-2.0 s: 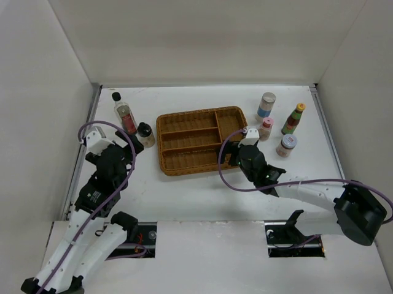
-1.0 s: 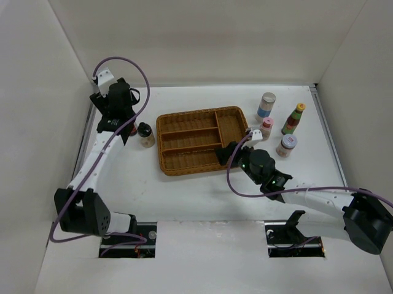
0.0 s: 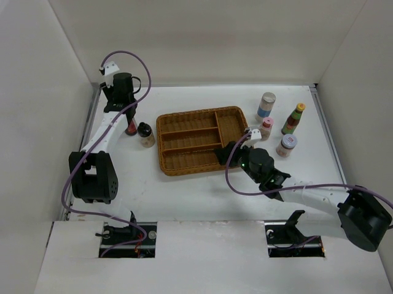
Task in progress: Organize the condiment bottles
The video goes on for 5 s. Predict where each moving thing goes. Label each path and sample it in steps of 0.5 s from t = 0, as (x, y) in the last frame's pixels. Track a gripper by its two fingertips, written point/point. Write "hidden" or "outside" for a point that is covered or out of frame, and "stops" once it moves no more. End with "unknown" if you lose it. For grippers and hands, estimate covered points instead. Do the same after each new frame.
clear bottle with red label: (126, 115) (124, 95) (146, 94) (169, 98) (170, 103) (170, 109) (171, 114) stops
robot's left gripper: (112, 97)/(119, 94) (109, 73)/(116, 70) (148, 69)/(155, 67) (162, 77)/(169, 76) (159, 82)/(166, 81) (162, 88)/(169, 87) (162, 94)/(169, 93) (156, 103)/(168, 101) (155, 103)/(173, 100) (138, 124)/(156, 117) (133, 137)/(150, 129)
robot's right gripper: (214, 149)/(225, 147) (215, 150)/(226, 148) (216, 149)/(227, 147) (216, 149)/(228, 147) (216, 149)/(228, 147) (216, 149)/(228, 147) (216, 149)/(228, 147) (216, 148)/(229, 147) (216, 148)/(230, 146) (217, 148)/(232, 147) (225, 147)/(233, 146)

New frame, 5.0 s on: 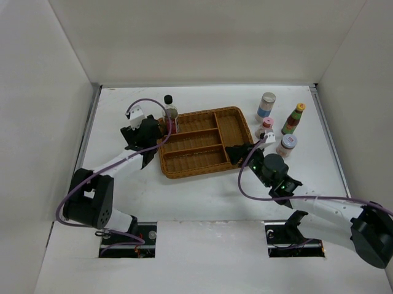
yellow-capped sauce bottle: (293, 119) (293, 119) (293, 119) (293, 119) (293, 119) (293, 119) (293, 119) (293, 119) (293, 119) (296, 115) (267, 121)
robot's left gripper: (133, 137)/(150, 129) (134, 131)/(145, 126) (136, 141)/(148, 136) (161, 144)/(175, 142) (171, 154)/(184, 153) (163, 161)/(176, 160) (155, 162)/(178, 160) (137, 154)/(156, 146) (134, 158)/(152, 148) stops
robot's right gripper: (225, 147)/(233, 146) (226, 145)/(239, 143) (226, 145)/(240, 142) (226, 145)/(240, 142) (228, 143)/(242, 141) (230, 142)/(245, 142) (254, 116)/(260, 117) (290, 107)/(309, 119) (292, 103)/(309, 112) (298, 110)/(306, 115) (267, 97)/(277, 100)

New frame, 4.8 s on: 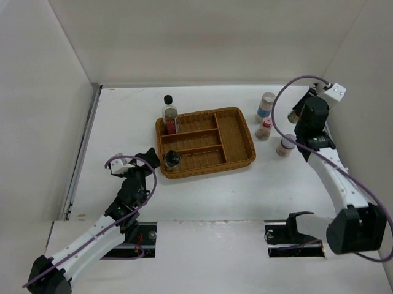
yellow-capped sauce bottle: (300, 108) (225, 138) (196, 144) (193, 151) stops
blue-labelled shaker with silver lid: (265, 107) (265, 107) (265, 107) (265, 107) (265, 107) (265, 107) (265, 107) (253, 107) (227, 129) (212, 150) (212, 150)
robot's right gripper: (304, 98)/(313, 103) (221, 119)/(231, 118) (193, 131)/(202, 129) (185, 142)/(193, 139) (180, 145)/(195, 139) (227, 105)/(248, 107) (260, 97)/(279, 101) (262, 100)/(275, 102) (215, 124)/(229, 122) (206, 145)/(220, 141) (218, 134)/(238, 132)

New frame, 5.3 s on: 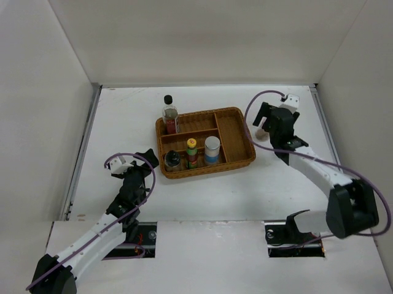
pink-capped spice jar: (265, 129) (259, 120) (247, 107) (228, 116) stops
short jar with white lid: hidden (286, 145) (286, 145) (286, 145) (286, 145) (286, 145) hidden hidden hidden hidden (233, 144)
robot's left gripper: (134, 160)/(150, 149) (134, 160)/(150, 149) (134, 160)/(150, 149) (134, 160)/(150, 149) (134, 160)/(151, 149) (135, 160)/(151, 149) (135, 160)/(152, 149) (136, 161)/(152, 150) (135, 161)/(152, 150) (134, 161)/(150, 150) (126, 164)/(142, 150)
robot's right gripper: (259, 115)/(278, 121) (262, 119)/(272, 122) (244, 95)/(255, 96) (225, 109)/(235, 109) (224, 112)/(242, 112) (285, 128)/(304, 138) (282, 141)/(294, 147) (256, 125)/(271, 128) (229, 143)/(243, 142) (226, 134)/(246, 135) (265, 130)/(283, 140)

